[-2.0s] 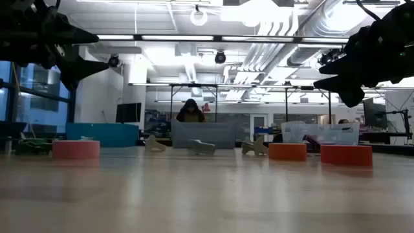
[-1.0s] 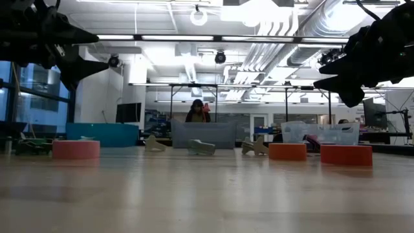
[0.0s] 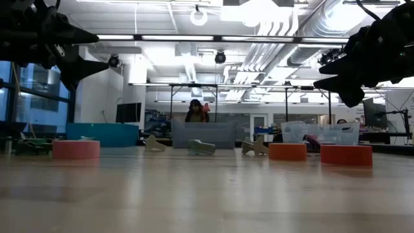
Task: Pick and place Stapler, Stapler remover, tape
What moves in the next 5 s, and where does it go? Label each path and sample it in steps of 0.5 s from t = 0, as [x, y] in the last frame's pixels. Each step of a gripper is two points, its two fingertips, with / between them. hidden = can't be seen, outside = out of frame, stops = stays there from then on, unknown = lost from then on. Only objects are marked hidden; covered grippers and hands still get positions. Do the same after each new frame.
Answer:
robot's right gripper: [319, 74]/[314, 86] [319, 74]/[314, 86] [319, 74]/[314, 86] [319, 74]/[314, 86] [318, 73]/[314, 86] [323, 57]/[315, 73] [321, 47]/[315, 64] [318, 56]/[320, 67] [318, 63]/[325, 73] [302, 52]/[308, 63] [304, 89]/[318, 97]

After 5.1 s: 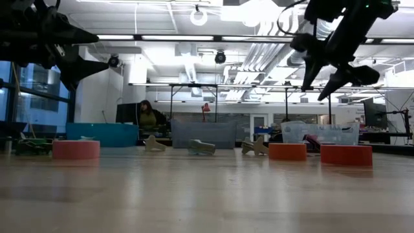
purple tape roll: [323, 148] [323, 148] [323, 148] [323, 148] [323, 148] [323, 148] [321, 148] [312, 138] [279, 100] [252, 66] [243, 52]
robot's left gripper: [108, 65]/[97, 40] [108, 65]/[97, 40] [108, 65]/[97, 40] [108, 65]/[97, 40] [108, 65]/[97, 40] [108, 65]/[97, 40] [108, 65]/[97, 40] [108, 66]/[97, 39] [108, 67]/[100, 36] [110, 71]/[109, 42] [111, 63]/[110, 33]
robot's right gripper: [303, 94]/[318, 102] [313, 115]/[329, 119] [322, 132]/[340, 134] [326, 150]/[344, 148] [322, 150]/[339, 149] [324, 150]/[337, 150] [330, 150]/[333, 150] [320, 141]/[323, 141] [279, 100]/[281, 101] [251, 68]/[252, 70] [247, 61]/[248, 63]

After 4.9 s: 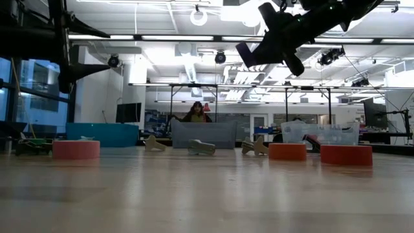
purple tape roll: [246, 55] [230, 40] [214, 25] [204, 16] hidden hidden hidden hidden [129, 6] [118, 55] [105, 94]
robot's left gripper: [111, 66]/[110, 37] [112, 54]/[109, 24] [123, 46]/[120, 15] outside outside outside outside outside [174, 1]/outside [136, 66]/[139, 65] [115, 103]/[117, 102]
robot's right gripper: [247, 61]/[248, 63] [241, 49]/[243, 51] [226, 37]/[227, 39] [198, 0]/[198, 3] outside outside outside outside outside/[226, 15] [227, 13]/[233, 26] [228, 17]/[235, 29]

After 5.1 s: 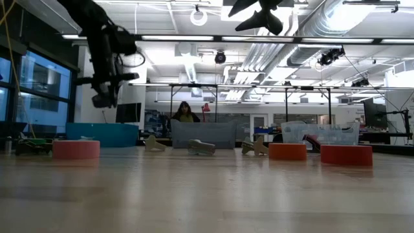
purple tape roll: [102, 101] [93, 114] [94, 116] [94, 122] [92, 137] stops
robot's left gripper: [111, 108]/[114, 108] [102, 121]/[105, 121] [101, 126]/[104, 126] [103, 127]/[106, 127] [96, 127]/[110, 127] [103, 115]/[115, 113] [105, 107]/[116, 103] [87, 105]/[101, 103] [54, 121]/[72, 123] [42, 136]/[61, 139] [40, 145]/[60, 147]

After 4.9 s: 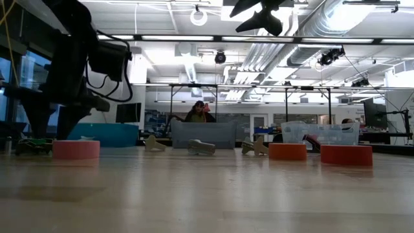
green tape roll: [35, 145] [36, 144] [52, 136] [84, 116] [104, 104] [105, 105] [97, 109] [94, 115] [91, 120] [89, 127] [84, 135]
robot's left gripper: [38, 142]/[58, 145] [46, 147]/[57, 148] [50, 146]/[53, 147] [102, 117]/[105, 117] [114, 104]/[116, 104] [115, 104]/[117, 104] [104, 114]/[107, 113] [99, 120]/[102, 120] stops

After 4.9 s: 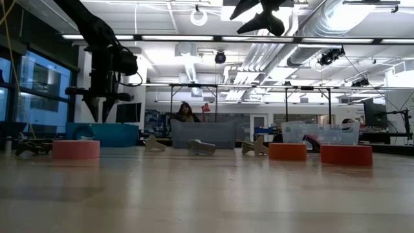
light grey staple remover: [86, 144] [86, 144] [86, 144] [86, 144] [86, 144] [86, 144] [85, 144] [103, 136] [154, 102] [171, 101] [183, 108]
robot's left gripper: [97, 122]/[104, 122] [102, 113]/[109, 113] [98, 114]/[104, 114] [93, 118]/[102, 118] [71, 140]/[89, 141] [75, 144]/[86, 145] [77, 144]/[80, 145] [100, 138]/[103, 137] [152, 104]/[154, 103] [170, 98]/[172, 96] [182, 108]/[185, 106]

